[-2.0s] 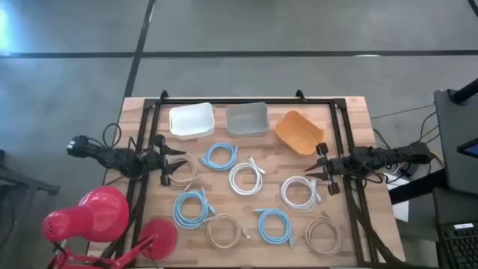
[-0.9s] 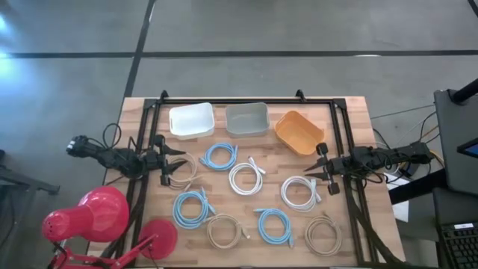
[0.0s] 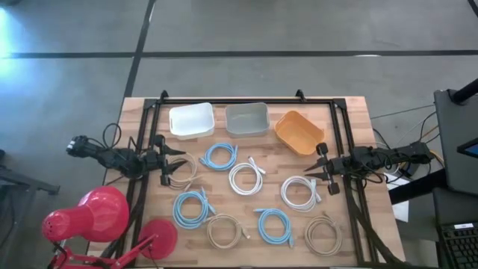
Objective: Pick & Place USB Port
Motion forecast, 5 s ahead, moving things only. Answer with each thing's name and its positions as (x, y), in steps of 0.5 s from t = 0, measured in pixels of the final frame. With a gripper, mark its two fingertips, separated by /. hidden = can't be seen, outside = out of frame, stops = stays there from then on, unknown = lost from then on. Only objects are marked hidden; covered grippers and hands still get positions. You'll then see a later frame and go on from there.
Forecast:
robot's left gripper: (186, 153)/(187, 162) (186, 153)/(187, 162) (186, 153)/(187, 162) (186, 153)/(187, 162) (186, 153)/(187, 162) (186, 153)/(187, 162) (186, 153)/(187, 162) (186, 152)/(187, 161) (186, 153)/(187, 161) (182, 146)/(184, 154) (187, 139)/(190, 147)
robot's right gripper: (305, 175)/(304, 172) (305, 175)/(304, 172) (305, 175)/(304, 172) (305, 175)/(304, 172) (305, 175)/(304, 172) (305, 175)/(304, 172) (305, 175)/(304, 172) (308, 171)/(308, 168) (313, 147)/(314, 145) (313, 142)/(314, 140) (303, 132)/(306, 125)

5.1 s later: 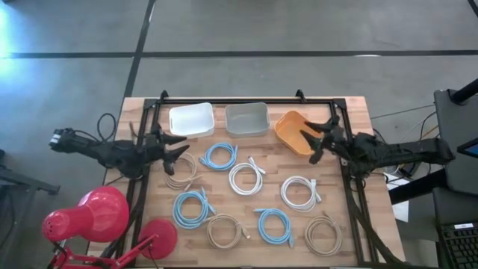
coiled blue cable: (220, 156) (220, 156) (220, 156) (221, 156) (216, 152) (204, 127) (194, 114) (192, 112) (194, 115) (194, 118) (194, 121)
robot's left gripper: (190, 138)/(193, 146) (207, 147)/(210, 155) (222, 160)/(223, 168) (221, 165)/(222, 171) (221, 166)/(222, 167) (209, 136)/(210, 137) (197, 120)/(198, 122) (197, 121)/(198, 124) (198, 116)/(201, 122) (208, 127)/(211, 134) (206, 172)/(207, 181)
robot's right gripper: (299, 131)/(302, 124) (281, 136)/(284, 128) (278, 135)/(280, 130) (273, 137)/(274, 132) stops

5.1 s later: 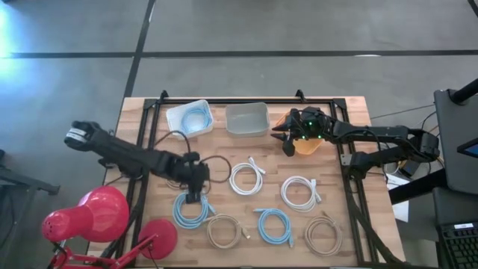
coiled blue cable: (192, 209) (194, 211) (196, 212) (204, 168) (197, 124) (194, 115) stops
coiled beige cable: (225, 231) (228, 231) (231, 232) stops
robot's left gripper: (205, 178)/(205, 186) (196, 191)/(196, 199) (198, 196)/(198, 196) (203, 159)/(203, 159) (184, 113)/(184, 113) (177, 112)/(178, 112) (177, 111)/(180, 113) (176, 103)/(180, 106) (186, 112)/(190, 115) (201, 123)/(203, 125) (220, 145)/(221, 148)

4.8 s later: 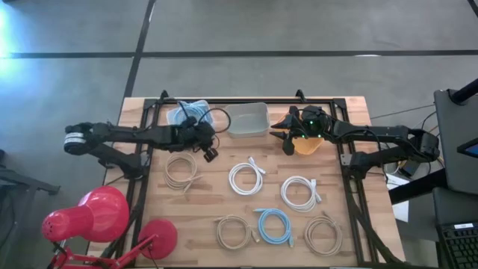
robot's left gripper: (213, 136)/(214, 138) (225, 159)/(226, 162) (223, 163)/(224, 166) (223, 160)/(224, 163) (225, 158)/(226, 162) (224, 157)/(226, 161) (227, 154)/(228, 158) (232, 162)/(234, 169) stops
robot's right gripper: (270, 133)/(271, 128) (270, 133)/(271, 128) (270, 133)/(271, 128) (270, 133)/(271, 128) (270, 133)/(271, 128) (271, 135)/(272, 131) (268, 147)/(268, 142) (266, 157)/(266, 152) (263, 172)/(261, 164) (276, 198)/(274, 190) (274, 216)/(273, 208)

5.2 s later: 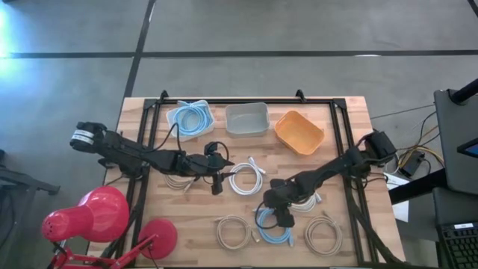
coiled blue cable: (274, 226) (271, 223) (251, 188) (246, 172) (244, 164) (242, 163) (234, 157) (207, 126) (192, 109) stops
robot's left gripper: (234, 163)/(235, 171) (234, 164)/(236, 171) (236, 163)/(238, 171) (236, 161)/(238, 168) (233, 156)/(236, 162) (233, 156)/(236, 161) (233, 159)/(233, 160) (211, 132)/(211, 133) (183, 111)/(184, 112) (185, 108)/(186, 108) (183, 114)/(186, 116)
robot's right gripper: (273, 214)/(271, 206) (268, 207)/(268, 206) (252, 175)/(252, 173) (253, 155)/(253, 153) (250, 153)/(250, 151) (245, 152)/(246, 150) (244, 158)/(245, 153) (252, 160)/(254, 152) stops

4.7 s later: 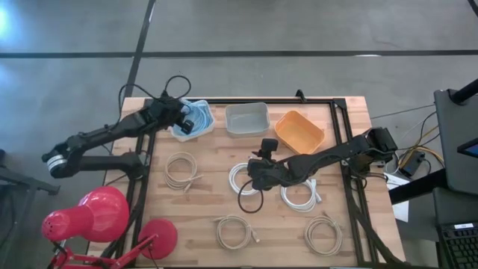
coiled white cable: (246, 178) (246, 178) (246, 178) (246, 178) (246, 178) (246, 178) (246, 178) (246, 178) (246, 177) (245, 178) (243, 140)
robot's left gripper: (183, 111)/(183, 112) (181, 113)/(185, 117) (175, 106)/(182, 112) (200, 114)/(205, 121) (214, 132)/(218, 140) stops
robot's right gripper: (252, 159)/(253, 153) (252, 159)/(253, 153) (252, 159)/(253, 153) (252, 170)/(253, 163) (252, 172)/(254, 166) (254, 171)/(256, 166) (255, 169)/(258, 165) (256, 170)/(258, 166) (253, 170)/(255, 166) (250, 169)/(250, 167) (251, 130)/(252, 128)

